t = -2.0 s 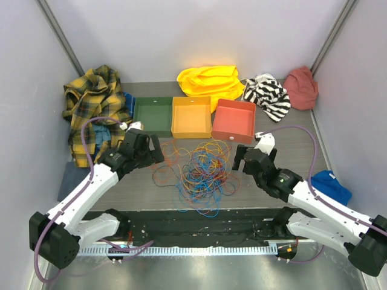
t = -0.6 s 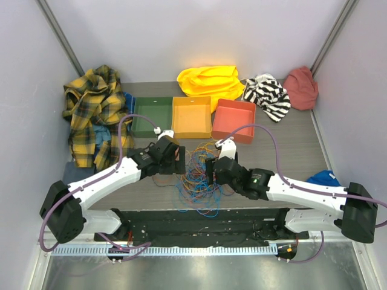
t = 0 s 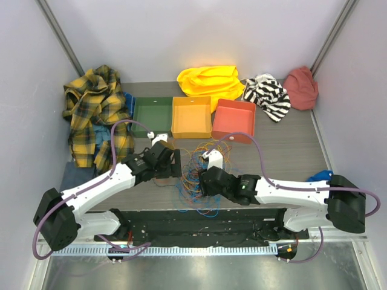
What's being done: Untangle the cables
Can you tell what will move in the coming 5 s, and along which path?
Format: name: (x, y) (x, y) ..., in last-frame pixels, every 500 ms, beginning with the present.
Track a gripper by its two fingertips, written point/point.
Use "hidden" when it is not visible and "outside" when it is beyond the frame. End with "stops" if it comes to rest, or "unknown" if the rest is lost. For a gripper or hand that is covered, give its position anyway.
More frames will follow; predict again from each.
thin blue cable: (209, 180) (209, 169) (223, 123) (227, 106) (242, 116) (233, 102) (234, 97) (237, 99) (238, 116) (241, 123) (241, 123)
robot's left gripper: (160, 173)/(180, 171) (160, 171)/(179, 170) (158, 168)/(178, 166) (157, 167)/(177, 165) (153, 170)/(173, 167) (152, 173)/(171, 171) (152, 174)/(171, 171) (152, 174)/(172, 171) (152, 175)/(172, 172) (152, 176)/(172, 173) (164, 171)/(184, 169)
robot's right gripper: (201, 186)/(209, 182) (206, 172)/(206, 172) (225, 113)/(225, 113) (246, 87)/(246, 87) (243, 86)/(243, 86) (239, 84)/(239, 84) (239, 82)/(239, 82) (245, 79)/(245, 79) (224, 102)/(242, 106) (211, 115)/(228, 115) (212, 163)/(226, 161)

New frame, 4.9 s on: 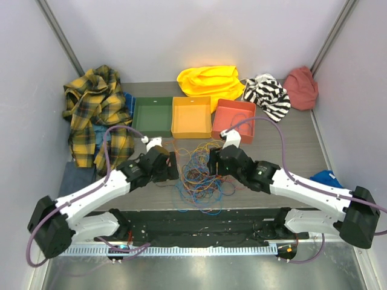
thin blue cable: (203, 164) (203, 164) (203, 164) (194, 159) (173, 152) (172, 153) (170, 155) (168, 156) (167, 156) (186, 153) (193, 143)
thin blue cable: (197, 175) (197, 175) (197, 175) (194, 173) (186, 169) stops
robot's left gripper: (158, 175)/(177, 173) (182, 164)/(197, 165) (187, 169)/(191, 170) (181, 156)/(182, 156) (162, 146)/(162, 146) (161, 147)/(162, 147) (157, 150)/(158, 150) (156, 151)/(156, 151) (156, 153)/(156, 153) (138, 162)/(161, 160) (145, 161)/(166, 158)
robot's right gripper: (209, 163)/(223, 161) (215, 162)/(229, 161) (218, 163)/(232, 161) (220, 163)/(234, 162) (206, 165)/(220, 162) (186, 155)/(199, 151) (182, 160)/(194, 155) (169, 169)/(181, 162) (170, 164)/(171, 163) (199, 146)/(199, 146) (206, 133)/(206, 133)

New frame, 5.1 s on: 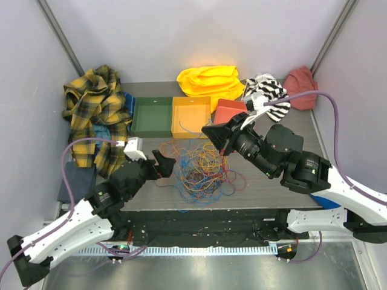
thin blue cable: (193, 139) (194, 142) (185, 128) (186, 117) (200, 116) (225, 117) (231, 118) (229, 122) stops
robot's left gripper: (156, 160)/(175, 159) (178, 146)/(196, 149) (182, 136)/(182, 136) (164, 93)/(165, 93) (194, 112)/(194, 112) (217, 100)/(217, 100) (230, 95)/(230, 95) (219, 107)/(239, 111) (171, 121)/(194, 116) (168, 162)/(187, 161) (184, 166)/(198, 166)
robot's right gripper: (204, 127)/(204, 127) (199, 131)/(199, 131) (211, 130)/(219, 125) (196, 153)/(214, 145) (225, 142)/(243, 141) (246, 142)/(263, 143) (256, 144)/(273, 145) (254, 146)/(272, 147) (240, 153)/(259, 152) (223, 158)/(241, 155) (221, 157)/(239, 156)

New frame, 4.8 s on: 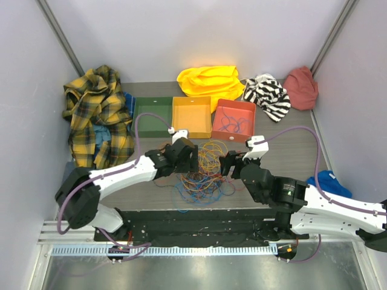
thin blue cable: (184, 167) (184, 168) (176, 145) (174, 115) (163, 96) (192, 101) (219, 106) (229, 116) (228, 123) stops
robot's left gripper: (180, 166)/(197, 165) (190, 164)/(190, 164) (177, 128)/(177, 128) (176, 97)/(177, 97) (173, 61)/(173, 62) (209, 76)/(209, 76) (235, 95)/(235, 95) (233, 99)/(251, 100) (185, 113)/(207, 113) (144, 159)/(166, 155) (134, 174)/(155, 168)
robot's right gripper: (221, 157)/(239, 155) (223, 157)/(241, 156) (220, 159)/(237, 157) (216, 161)/(233, 158) (204, 168)/(221, 162) (229, 153)/(246, 151) (247, 151)/(265, 151) (249, 154)/(267, 155) (231, 159)/(254, 157) (205, 170)/(214, 167) (177, 189)/(188, 181)

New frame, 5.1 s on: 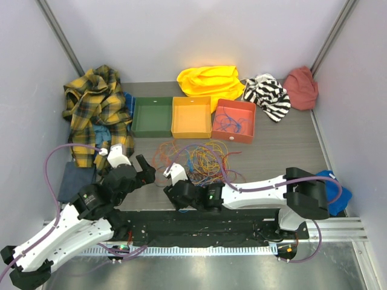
thin blue cable: (189, 189) (189, 189) (189, 189) (191, 181) (192, 172) (192, 170) (189, 180) (189, 182) (189, 182) (189, 182) (186, 176)
robot's left gripper: (133, 175)/(154, 169) (134, 176)/(154, 169) (134, 177)/(154, 170) (132, 177)/(153, 170) (135, 176)/(155, 169) (139, 172)/(159, 166) (130, 171)/(150, 163) (138, 172)/(157, 165) (164, 179)/(178, 178) (176, 180)/(182, 179) (177, 179)/(177, 179)
robot's right gripper: (172, 198)/(182, 189) (172, 202)/(180, 194) (169, 203)/(176, 196) (171, 198)/(172, 197) (174, 154)/(175, 154) (189, 156)/(190, 156) (166, 186)/(177, 176) (179, 179)/(191, 172) (191, 179)/(202, 174) (198, 177)/(209, 172) (198, 177)/(209, 172)

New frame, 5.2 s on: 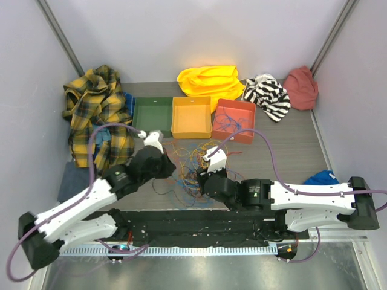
thin blue cable: (184, 172) (173, 132) (172, 126) (171, 126) (204, 120) (226, 115) (228, 113) (228, 114) (227, 115) (226, 121) (226, 123)
robot's left gripper: (174, 166)/(174, 166) (157, 124)/(157, 124) (157, 115)/(157, 115) (155, 116)/(156, 116) (140, 140)/(163, 137) (139, 160)/(160, 156) (143, 169)/(163, 165) (145, 170)/(165, 166) (147, 173)/(167, 168) (147, 174)/(167, 170) (150, 173)/(170, 169)
robot's right gripper: (198, 177)/(209, 172) (192, 174)/(206, 167) (181, 183)/(196, 173) (184, 166)/(184, 166) (207, 120)/(207, 120) (229, 95)/(229, 95) (236, 88)/(236, 88) (245, 80)/(245, 80) (237, 87)/(237, 87) (227, 109)/(242, 110) (211, 126)/(229, 125)

